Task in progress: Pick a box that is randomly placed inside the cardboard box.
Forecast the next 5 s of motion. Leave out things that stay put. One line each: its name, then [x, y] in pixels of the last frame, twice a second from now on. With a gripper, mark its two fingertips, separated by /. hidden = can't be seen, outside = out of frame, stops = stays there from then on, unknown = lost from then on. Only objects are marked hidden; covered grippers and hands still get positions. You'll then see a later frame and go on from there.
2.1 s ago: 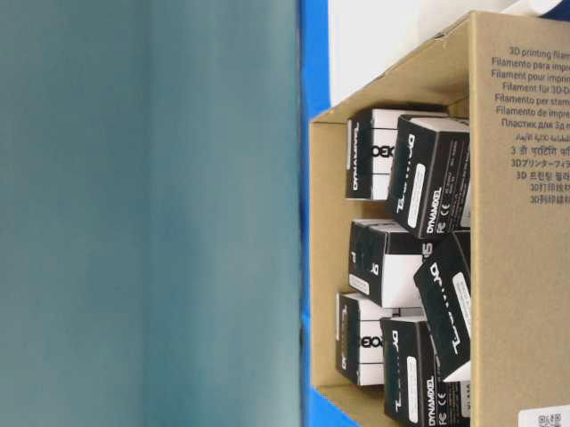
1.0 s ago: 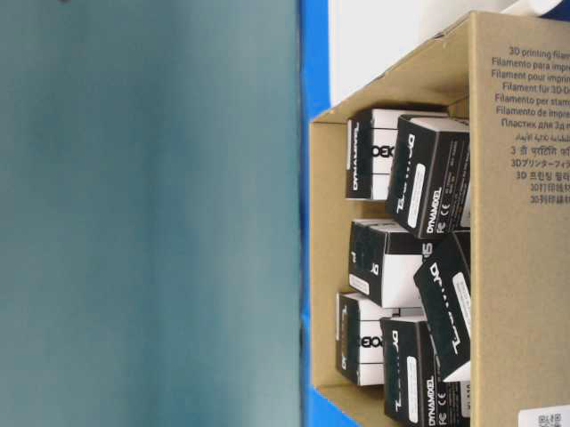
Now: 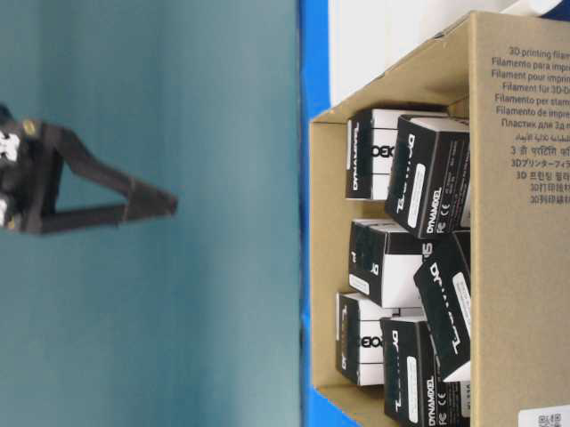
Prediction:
black and white Robotis box: [392, 263] [392, 263] [392, 263] [392, 263] [392, 262] [393, 263] [366, 266] [278, 247] [171, 185] [64, 123] [1, 65]
black robot gripper: [175, 204]/[172, 207] [245, 255]/[241, 258] [315, 265]/[309, 265] [379, 269]/[364, 260] [421, 262]/[396, 249] [441, 266]/[416, 255] [406, 269]/[387, 259] [294, 251]/[280, 243] [183, 185]/[170, 182] [72, 119]/[61, 122] outside

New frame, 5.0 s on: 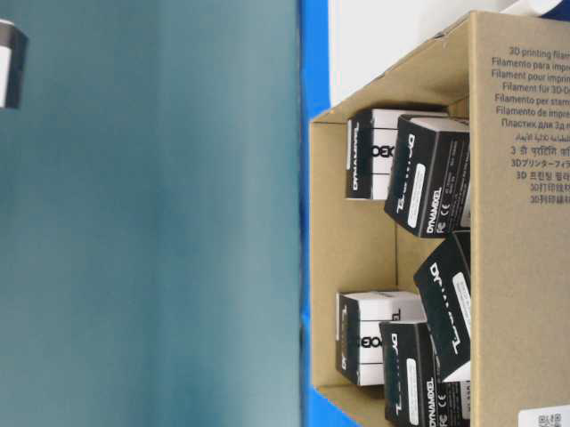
black and white Robotis box: [0, 62] hidden [49, 1] [182, 24] [295, 43] [350, 47] [369, 45] [374, 43] stops
black robot gripper: outside outside outside [268, 9]/[240, 44] [331, 10]/[295, 54] [388, 21]/[348, 61] [403, 29]/[364, 59] [403, 39]/[362, 67] [359, 61]/[318, 85] [255, 87]/[222, 109] [128, 114]/[106, 134]

